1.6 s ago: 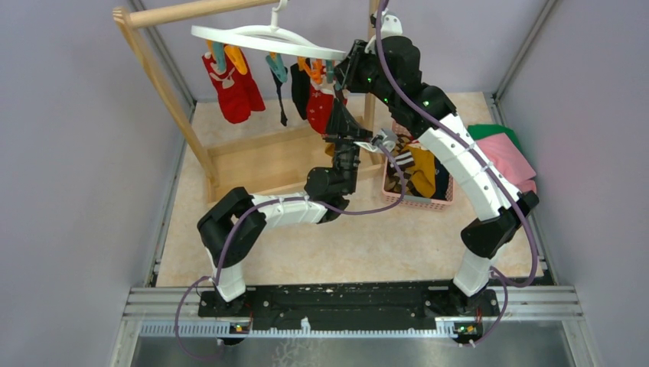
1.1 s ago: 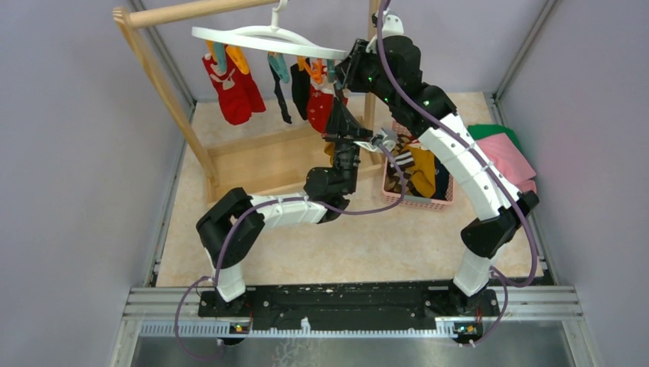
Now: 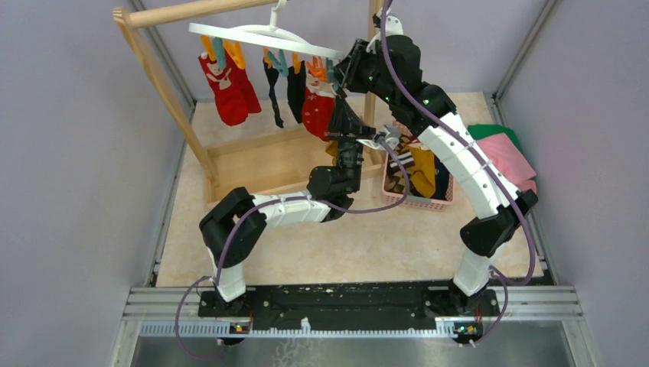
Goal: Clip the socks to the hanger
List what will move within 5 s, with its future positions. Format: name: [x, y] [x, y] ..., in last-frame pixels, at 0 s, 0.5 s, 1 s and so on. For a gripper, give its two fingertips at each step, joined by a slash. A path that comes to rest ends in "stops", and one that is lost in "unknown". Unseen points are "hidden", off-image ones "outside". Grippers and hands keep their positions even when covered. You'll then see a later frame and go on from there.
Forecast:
mustard sock with striped cuff: [338, 130] [338, 129] [340, 127] [342, 125] [338, 121] [335, 121] [339, 114] [331, 124] [338, 115] [332, 123] [336, 119]
robot's left gripper: [340, 96]/[340, 96] [341, 93]/[341, 93] [344, 91]/[344, 91] [344, 90]/[344, 90] [338, 92]/[348, 94] [309, 127]/[341, 136] [326, 179]/[351, 200] [323, 213]/[342, 233] [330, 213]/[348, 233] stops
robot's right gripper: [333, 70]/[339, 71] [333, 71]/[339, 71] [333, 70]/[339, 71] [330, 72]/[344, 74] [327, 77]/[349, 79] [341, 94]/[366, 85] [388, 138]/[404, 113] [409, 180]/[428, 163] [409, 155]/[418, 152] [405, 158]/[414, 158] [405, 162]/[416, 162]

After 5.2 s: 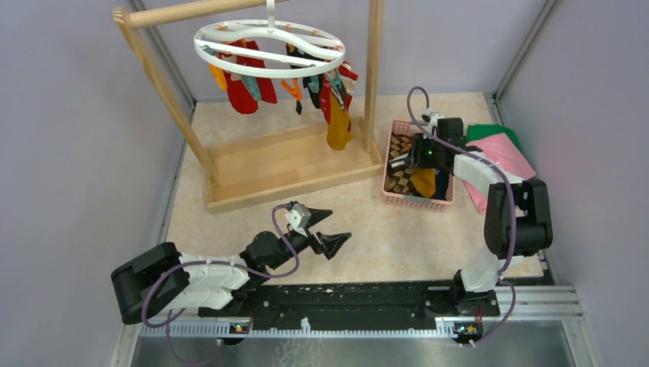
mustard sock with striped cuff: [418, 170] [417, 167] [412, 164] [392, 168] [377, 184] [372, 187] [371, 188] [369, 198] [353, 225] [354, 237] [358, 242]
robot's left gripper: [333, 212]/[351, 233] [334, 213]/[351, 234] [338, 212]/[351, 242] [342, 195]/[357, 228] [374, 194]/[382, 219] [375, 188]/[378, 203] [373, 184]/[375, 188] [368, 186]/[368, 186] [350, 213]/[350, 213] [355, 223]/[355, 223] [356, 221]/[356, 221]
robot's right gripper: [405, 163]/[415, 163] [411, 154]/[412, 154] [411, 148]/[411, 147] [400, 152]/[400, 152] [383, 177]/[383, 176] [380, 177]/[379, 176] [378, 177]/[378, 177] [379, 185]/[377, 176] [389, 216]/[379, 183] [374, 225]/[365, 202] [364, 215]/[363, 211]

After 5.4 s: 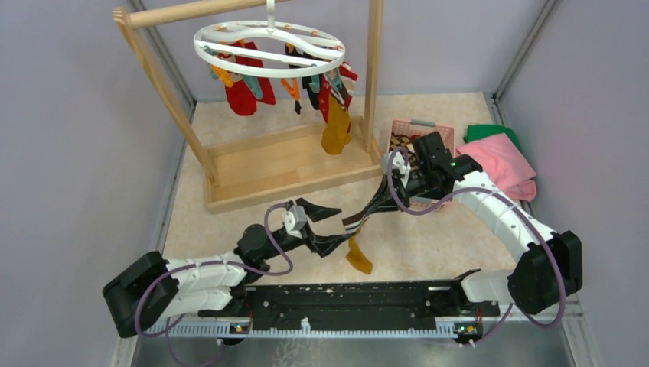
mustard sock with striped cuff: [358, 245] [358, 244] [358, 243] [358, 243] [358, 243] [357, 239] [354, 232] [369, 225] [392, 227] [394, 228] [396, 230]
robot's left gripper: [341, 210]/[351, 233] [335, 208]/[345, 235] [345, 210]/[352, 229] [348, 213]/[353, 231] [350, 214]/[353, 225] [353, 219]/[353, 219] [351, 214]/[351, 214] [373, 195]/[373, 195] [407, 208]/[407, 208] [412, 211]/[412, 211] [413, 214]/[413, 214]
robot's right gripper: [364, 212]/[363, 211] [364, 210]/[363, 209] [363, 209]/[363, 208] [364, 208]/[363, 207] [364, 207]/[363, 207] [364, 208]/[362, 203] [372, 176]/[377, 167] [369, 147]/[370, 146] [362, 135]/[364, 133] [356, 139]/[364, 135] [357, 140]/[363, 133]

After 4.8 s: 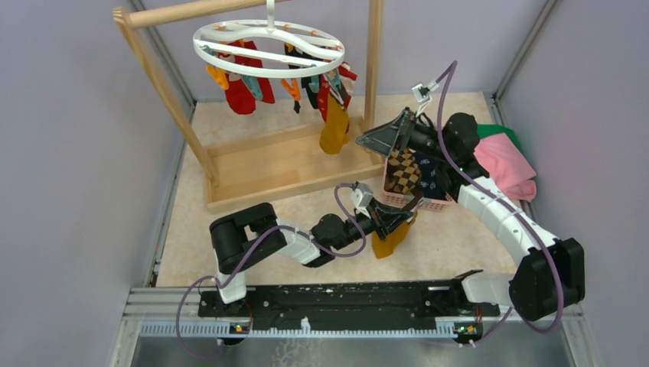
mustard sock with striped cuff: [394, 228] [399, 233] [400, 233] [376, 237] [352, 228] [339, 220] [336, 218] [334, 220] stops
robot's left gripper: [412, 212]/[412, 212] [417, 221]/[417, 221] [411, 222]/[411, 222] [374, 211]/[374, 211] [342, 199]/[342, 199] [338, 203]/[338, 203] [335, 201]/[335, 201] [333, 200]/[333, 200] stops
robot's right gripper: [356, 139]/[363, 134] [364, 150]/[370, 141] [358, 163]/[353, 143] [355, 137]/[369, 104] [326, 106]/[337, 91] [320, 108]/[327, 85] [315, 106]/[322, 78] [309, 102]/[317, 76] [304, 103]/[314, 81] [304, 101]/[316, 79] [305, 94]/[317, 71]

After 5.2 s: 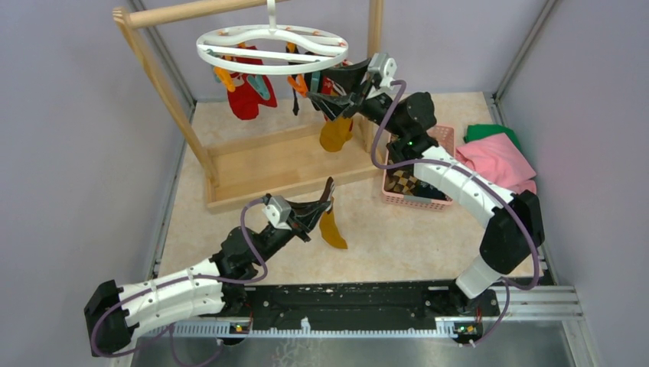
white round clip hanger: [273, 53] [271, 53] [273, 53] [273, 51] [274, 50] [268, 50] [263, 50] stops
mustard sock with striped cuff: [331, 219] [329, 220] [329, 220] [322, 199] [316, 178] [310, 164] [304, 150] [302, 145] [302, 142] [302, 134] [306, 133]
robot's left gripper: [329, 201]/[329, 201] [329, 201]/[329, 201] [327, 200]/[327, 200] [319, 175]/[319, 175] [316, 157]/[316, 157] [314, 150]/[314, 150] [303, 132]/[303, 132] [315, 124]/[315, 124] [314, 122]/[314, 122] [309, 112]/[309, 112] [316, 114]/[316, 114]
robot's right gripper: [305, 92]/[317, 70] [306, 88]/[315, 72] [311, 79]/[312, 77] stops

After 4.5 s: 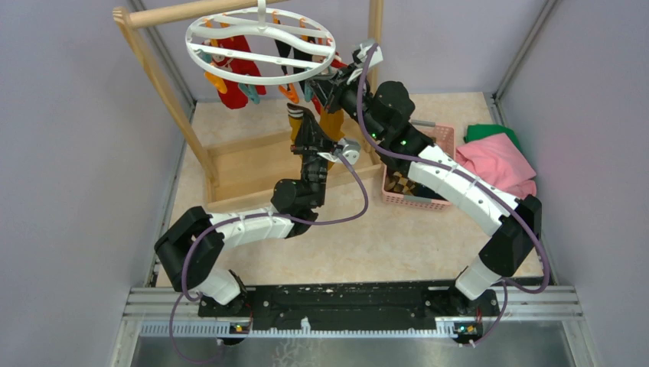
mustard sock with striped cuff: [302, 134] [307, 132] [308, 130] [309, 130] [309, 130] [310, 128] [314, 127] [316, 127] stops

